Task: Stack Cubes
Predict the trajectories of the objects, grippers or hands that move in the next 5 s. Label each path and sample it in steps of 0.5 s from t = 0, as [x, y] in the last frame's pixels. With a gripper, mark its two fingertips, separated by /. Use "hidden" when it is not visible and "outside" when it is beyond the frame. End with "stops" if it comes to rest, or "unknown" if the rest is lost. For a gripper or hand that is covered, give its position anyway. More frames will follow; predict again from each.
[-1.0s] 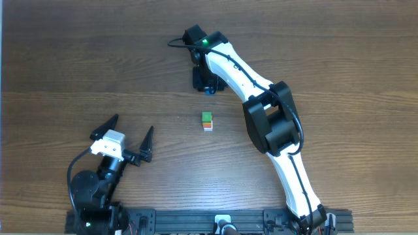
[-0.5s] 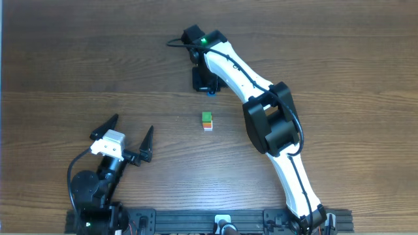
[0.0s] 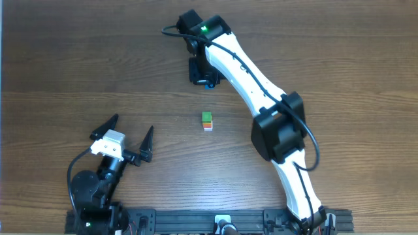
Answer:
blue cube: [208, 83] [207, 98] [206, 110] [206, 112] stops
robot's right gripper: [207, 83]/[209, 83] [207, 104]/[209, 103] [206, 111]/[209, 111] [206, 114]/[208, 114] [204, 113]/[206, 113] [204, 114]/[207, 114] [204, 114]/[207, 114] [204, 114]/[207, 114] [203, 114]/[209, 114] [201, 115]/[211, 115] [187, 105]/[219, 105]

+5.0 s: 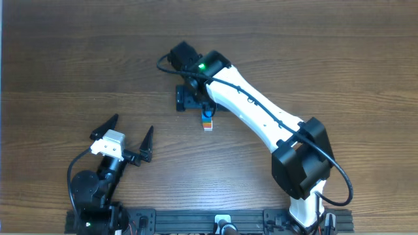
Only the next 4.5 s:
robot's right gripper: [187, 105]/[219, 105] [244, 62]/[275, 64] [288, 41]/[323, 43] [288, 72]/[324, 74] [292, 105]/[327, 108] [305, 105]/[343, 109] [301, 112]/[337, 116] [296, 116]/[330, 120] stops

